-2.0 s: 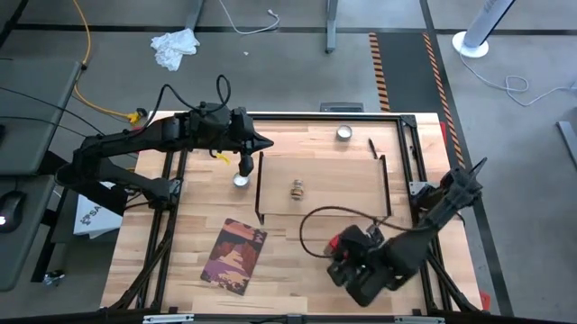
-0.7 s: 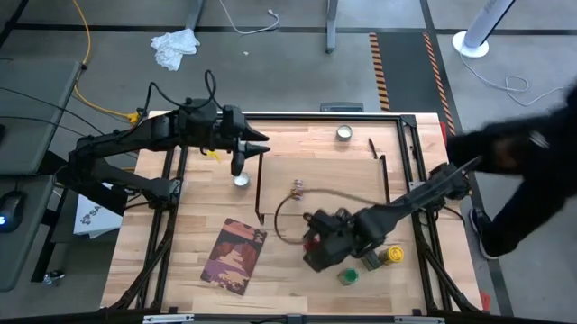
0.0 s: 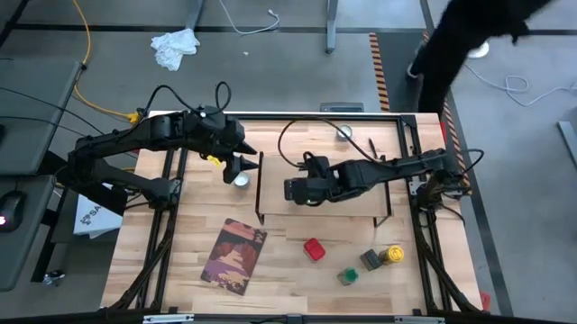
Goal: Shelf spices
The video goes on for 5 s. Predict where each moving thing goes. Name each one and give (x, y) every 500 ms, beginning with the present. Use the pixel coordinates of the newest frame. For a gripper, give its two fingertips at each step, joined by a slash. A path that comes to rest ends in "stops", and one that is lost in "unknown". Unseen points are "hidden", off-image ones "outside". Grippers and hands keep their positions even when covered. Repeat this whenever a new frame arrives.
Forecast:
small clear spice jar: hidden hidden hidden (296, 184) (287, 189) (277, 195) (273, 195) (270, 194) (269, 195) (268, 198) hidden
robot's left gripper: (256, 153)/(258, 166) (247, 151)/(250, 164) (242, 157)/(246, 170) (257, 153)/(260, 165) (265, 155)/(261, 173) (272, 185)/(264, 200) (279, 193)/(270, 209) (285, 200)/(275, 217) (284, 200)/(274, 216) (280, 204)/(273, 215) (271, 200)/(271, 200)
robot's right gripper: (293, 188)/(310, 187) (290, 189)/(307, 188) (294, 187)/(305, 187) (297, 186)/(306, 182) (284, 200)/(289, 192) (273, 201)/(275, 192) (272, 202)/(274, 193) (271, 199)/(273, 190) (270, 199)/(272, 190) (272, 197)/(273, 194) (271, 190)/(272, 182)

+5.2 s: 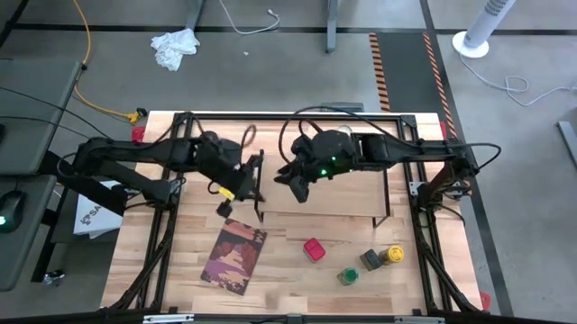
small clear spice jar: hidden (288, 263) (300, 264) hidden hidden hidden hidden hidden hidden hidden hidden
red-lidded spice tin: (314, 249) (314, 249) (314, 249) hidden (314, 248) (316, 245) (323, 236) (323, 236) (323, 236) (323, 236) hidden
robot's left gripper: (263, 203)/(263, 203) (231, 254)/(231, 254) (248, 233)/(248, 235) (259, 243)/(258, 253) (250, 260)/(249, 272) (243, 269)/(242, 281) (243, 270)/(242, 281) (241, 271)/(240, 282) (240, 271)/(239, 283) (241, 272)/(240, 283) (262, 251)/(260, 263)
robot's right gripper: (276, 180)/(279, 173) (306, 205)/(310, 199) (292, 235)/(295, 228) (307, 299)/(309, 284) (293, 282)/(301, 271) (292, 269)/(302, 261) (296, 266)/(306, 258) (298, 267)/(309, 260) (299, 273)/(310, 266) (301, 272)/(309, 267) (297, 270)/(304, 261)

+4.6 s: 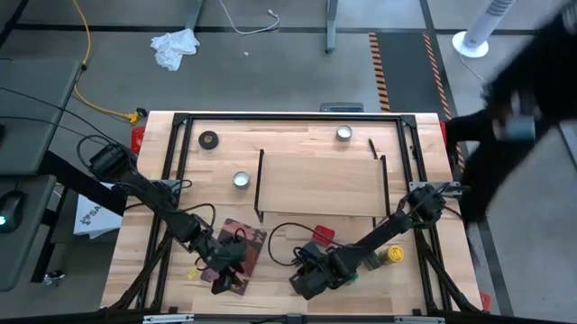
small clear spice jar: hidden hidden hidden (296, 255) (313, 272) hidden (377, 286) (360, 244) hidden hidden hidden
wooden shelf with black frame: (322, 185) (322, 185) (322, 185) (322, 185) (322, 185) (322, 185) (322, 185) (322, 185) (322, 183) (318, 163) (316, 151)
robot's left gripper: (243, 273)/(241, 284) (267, 242)/(263, 256) (281, 223)/(274, 237) (282, 221)/(275, 234) (258, 217)/(253, 231) (258, 215)/(254, 229) (248, 206)/(245, 220) (240, 206)/(238, 220) (235, 207)/(235, 220) (231, 207)/(231, 220) (228, 207)/(228, 220)
robot's right gripper: (300, 272)/(308, 266) (295, 267)/(301, 258) (282, 253)/(283, 242) (280, 253)/(281, 242) (345, 302)/(350, 293) (390, 318)/(396, 308) (382, 279)/(388, 270) (369, 243)/(378, 236) (339, 225)/(349, 221) (313, 191)/(322, 190) (363, 243)/(371, 237)

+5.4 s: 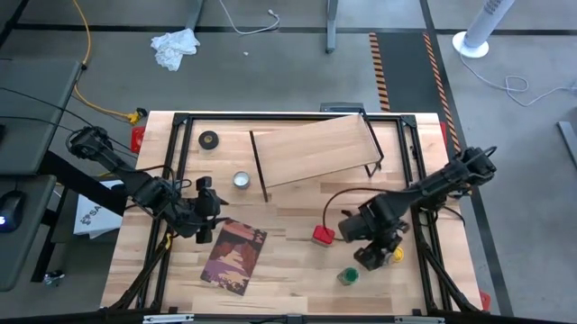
wooden shelf with black frame: (316, 151) (316, 151) (316, 151) (316, 151) (316, 151) (316, 151) (316, 151) (316, 151) (302, 155) (280, 162) (275, 166)
robot's left gripper: (229, 204)/(229, 217) (227, 210)/(227, 223) (223, 215)/(224, 228) (224, 215)/(224, 228) (226, 208)/(228, 221) (244, 179)/(244, 180) (244, 142)/(244, 142) (234, 144)/(234, 144) (234, 147)/(234, 147) (221, 145)/(221, 145) (207, 147)/(207, 147)
robot's right gripper: (381, 264)/(389, 257) (358, 249)/(366, 243) (356, 253)/(364, 246) (349, 250)/(360, 238) (345, 222)/(355, 206) (367, 170)/(368, 170) (390, 140)/(390, 140) (380, 137)/(380, 137) (368, 149)/(368, 149) (347, 170)/(347, 170) (330, 179)/(330, 179)

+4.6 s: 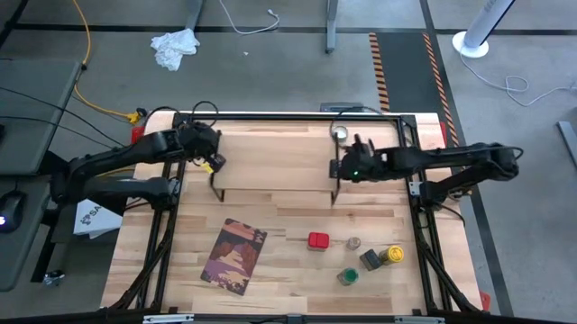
robot's left gripper: (216, 145)/(216, 145) (209, 149)/(209, 149) (212, 160)/(212, 160) (192, 139)/(192, 139) (205, 151)/(205, 151) (270, 180)/(270, 180) (300, 182)/(300, 185) (298, 213)/(296, 228) (301, 231)/(298, 249) (301, 222)/(302, 240) (301, 218)/(303, 236)
robot's right gripper: (338, 174)/(338, 174) (332, 177)/(332, 177) (345, 170)/(345, 170) (357, 157)/(357, 157) (352, 158)/(352, 158) (357, 163)/(357, 163) (360, 164)/(360, 164) (348, 171)/(350, 169) (341, 187)/(346, 181) (358, 236)/(360, 230) (365, 258)/(370, 252)

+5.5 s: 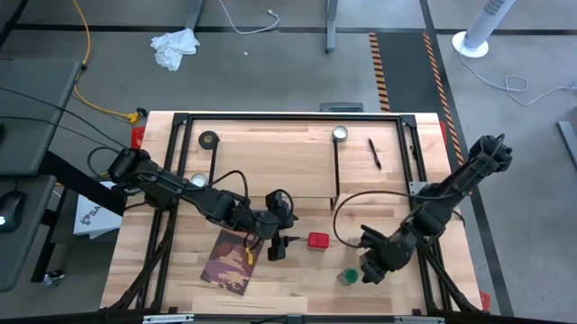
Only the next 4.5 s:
yellow-capped spice bottle: hidden hidden hidden (390, 255) (390, 255) (390, 255) (390, 254) hidden hidden (341, 181)
robot's left gripper: (298, 219)/(299, 237) (301, 219)/(302, 237) (304, 210)/(306, 227) (304, 211)/(306, 229) (303, 212)/(306, 229) (303, 212)/(306, 229) (303, 212)/(306, 229) (299, 193)/(303, 211) (233, 117)/(238, 135) (212, 124)/(212, 145)
robot's right gripper: (364, 282)/(370, 276) (378, 291)/(384, 285) (399, 259)/(404, 253) (398, 259)/(412, 247) (391, 256)/(407, 247) (388, 257)/(405, 248) (386, 257)/(403, 250) (386, 258)/(397, 252) (387, 232)/(398, 225) (333, 178)/(343, 169)

